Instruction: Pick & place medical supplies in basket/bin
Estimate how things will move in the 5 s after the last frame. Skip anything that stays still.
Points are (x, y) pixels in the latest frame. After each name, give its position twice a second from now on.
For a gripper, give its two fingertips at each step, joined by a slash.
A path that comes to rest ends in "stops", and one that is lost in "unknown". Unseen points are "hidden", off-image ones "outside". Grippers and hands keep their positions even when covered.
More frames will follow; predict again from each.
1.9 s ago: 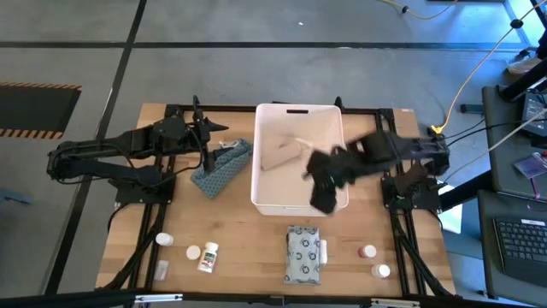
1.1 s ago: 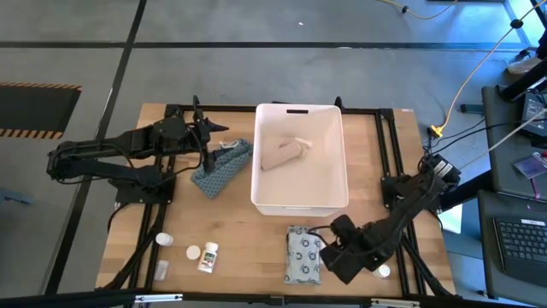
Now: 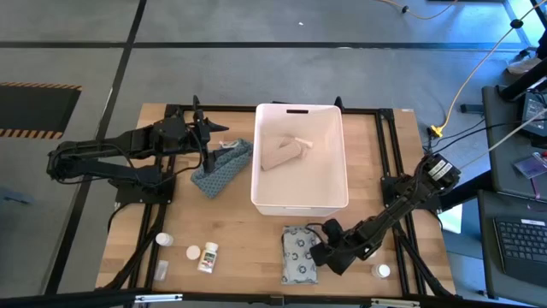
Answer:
small white gauze roll: hidden hidden (309, 239) (297, 198) hidden hidden hidden hidden hidden (279, 134) (279, 134)
robot's right gripper: (316, 251)/(325, 246) (318, 248)/(324, 245) (317, 271)/(319, 267) (299, 210)/(299, 205) (298, 145)/(299, 140) (291, 141)/(291, 137) (285, 139)/(285, 135) (285, 138)/(287, 130) (284, 139)/(289, 126) (301, 132)/(309, 119) (322, 156)/(325, 136)

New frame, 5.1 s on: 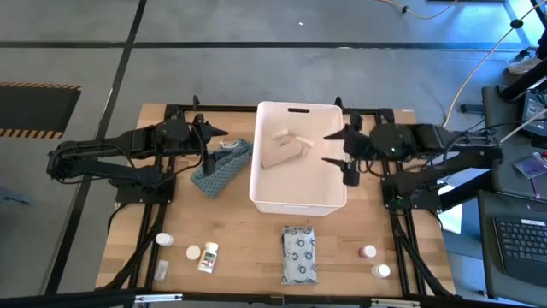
white labelled medicine bottle: (208, 258) (208, 258) (208, 258) (208, 258) (208, 258) (208, 258) (208, 258) (211, 257) (214, 257) (213, 257) (219, 255)
robot's left gripper: (229, 134)/(233, 151) (227, 147)/(231, 164) (229, 186)/(230, 205) (215, 228)/(219, 246) (198, 237)/(208, 252) (188, 244)/(200, 257) (189, 242)/(201, 255) (188, 247)/(200, 260) (188, 248)/(199, 259) (191, 248)/(199, 257) (196, 238)/(203, 248)
robot's right gripper: (322, 158)/(324, 138) (336, 180)/(335, 162) (347, 173)/(346, 154) (347, 174)/(347, 155) (346, 174)/(346, 156) (346, 174)/(346, 156) (346, 174)/(346, 156) (343, 177)/(342, 158) stops

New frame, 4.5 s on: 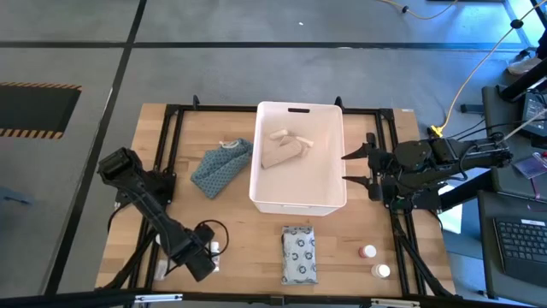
orange pill bottle with white cap: hidden hidden hidden (276, 165) (295, 164) (296, 174) (289, 178) (283, 181) hidden hidden hidden
white labelled medicine bottle: (213, 257) (219, 255) (225, 253) (232, 251) (239, 247) (244, 243) (241, 246) (236, 249) (232, 251) (234, 249) (238, 247)
robot's left gripper: (191, 248)/(199, 257) (196, 238)/(203, 248) (236, 200)/(238, 215) (271, 156)/(272, 169) (294, 155)/(293, 167) (292, 167)/(291, 179) (289, 172)/(287, 183) (281, 175)/(279, 185) (280, 176)/(277, 187) (280, 171)/(278, 183) (297, 153)/(295, 167)
robot's right gripper: (342, 177)/(342, 159) (342, 177)/(342, 159) (342, 177)/(342, 159) (342, 177)/(342, 159) (343, 178)/(343, 160) (343, 178)/(343, 160) (339, 181)/(339, 163) (340, 182)/(340, 164) (340, 182)/(340, 164) (341, 179)/(342, 161) (364, 183)/(365, 169)

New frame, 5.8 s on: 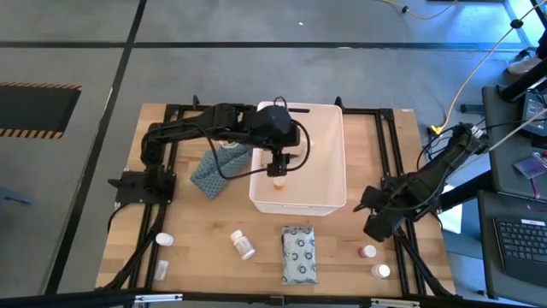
pink bottle with white cap: (368, 252) (368, 252) (368, 252) hidden hidden hidden hidden hidden hidden (319, 219) (299, 165)
robot's left gripper: (296, 139)/(296, 156) (265, 150)/(266, 169) (231, 154)/(231, 171) (219, 150)/(220, 165) stops
robot's right gripper: (367, 222)/(374, 208) (363, 229)/(370, 215) (354, 237)/(360, 223) (361, 234)/(372, 224) (362, 247)/(373, 236) (363, 253)/(375, 242) (364, 255)/(374, 246) (368, 256)/(375, 249) (363, 257)/(368, 249) (323, 224)/(323, 211) (303, 162)/(306, 152)

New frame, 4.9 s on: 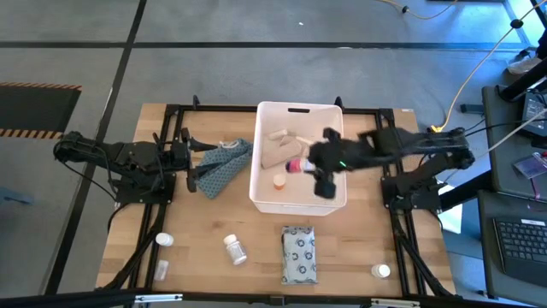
pink bottle with white cap: (299, 165) hidden hidden hidden hidden hidden hidden hidden hidden hidden (291, 177)
robot's right gripper: (305, 172)/(307, 160) (300, 174)/(301, 164) (300, 180)/(301, 170) (297, 180)/(298, 169) (297, 180)/(298, 169) (297, 180)/(298, 169) (298, 180)/(299, 169) (298, 180)/(299, 169) (296, 180)/(298, 170) (295, 183)/(297, 170) (303, 181)/(308, 164)

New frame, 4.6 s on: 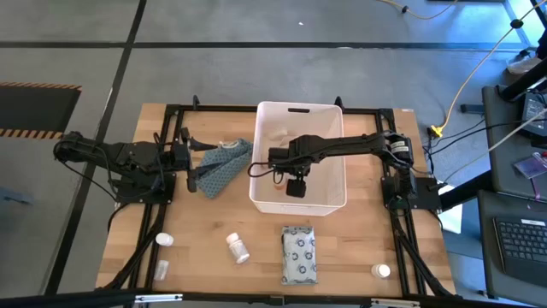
robot's right gripper: (295, 184)/(298, 169) (305, 177)/(310, 159) (316, 200)/(325, 181) (347, 272)/(360, 255) (367, 288)/(384, 275) (384, 276)/(402, 265) (383, 274)/(394, 257) (381, 276)/(392, 260) (378, 278)/(389, 262) (374, 280)/(384, 266) (375, 278)/(382, 268)

